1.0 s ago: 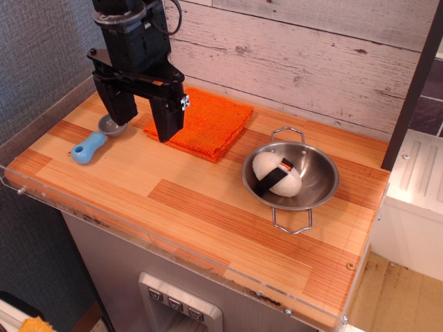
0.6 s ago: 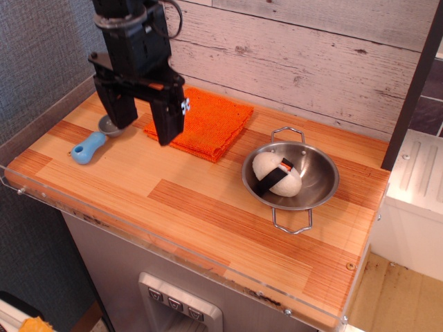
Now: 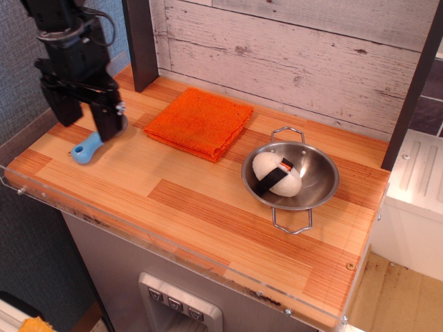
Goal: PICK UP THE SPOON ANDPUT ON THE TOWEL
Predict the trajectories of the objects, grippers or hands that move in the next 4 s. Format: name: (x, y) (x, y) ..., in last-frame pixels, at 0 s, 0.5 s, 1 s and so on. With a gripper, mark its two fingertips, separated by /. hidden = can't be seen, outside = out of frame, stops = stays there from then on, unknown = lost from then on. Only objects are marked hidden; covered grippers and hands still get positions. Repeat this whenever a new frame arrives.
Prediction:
blue-handled gray spoon: (99, 138) (99, 138) (99, 138) (103, 133) (110, 98) (165, 96) (181, 105) (190, 117) (190, 117)
black robot gripper: (70, 123)/(111, 138) (65, 136)/(103, 150) (70, 151)/(105, 165) (82, 145)/(104, 154) (88, 111)/(113, 119) (145, 113)/(168, 118) (161, 120)/(184, 126) (169, 119)/(196, 126) (154, 119)/(197, 131)

